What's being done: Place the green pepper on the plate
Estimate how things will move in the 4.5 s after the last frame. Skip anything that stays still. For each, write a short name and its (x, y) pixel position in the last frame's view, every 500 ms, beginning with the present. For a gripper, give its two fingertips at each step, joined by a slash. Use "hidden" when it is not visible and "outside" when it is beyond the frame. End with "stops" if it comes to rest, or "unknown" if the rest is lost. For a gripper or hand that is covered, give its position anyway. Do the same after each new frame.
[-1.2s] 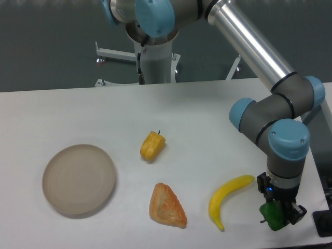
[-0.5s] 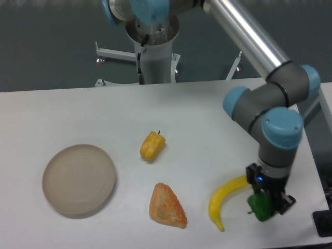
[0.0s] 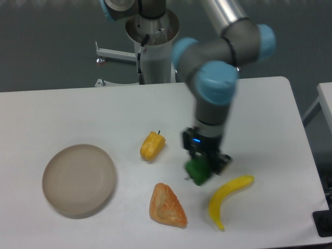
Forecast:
green pepper: (200, 169) (128, 167) (95, 173) (83, 175) (80, 174) stops
gripper: (209, 171)/(202, 164) (131, 166)/(122, 161) (94, 173)/(87, 168) (86, 179)/(80, 173) (84, 178)/(77, 172) (83, 177)/(75, 171) (87, 179)/(71, 166) (91, 178)/(69, 161) (147, 180)/(122, 165) (210, 179)/(184, 164)

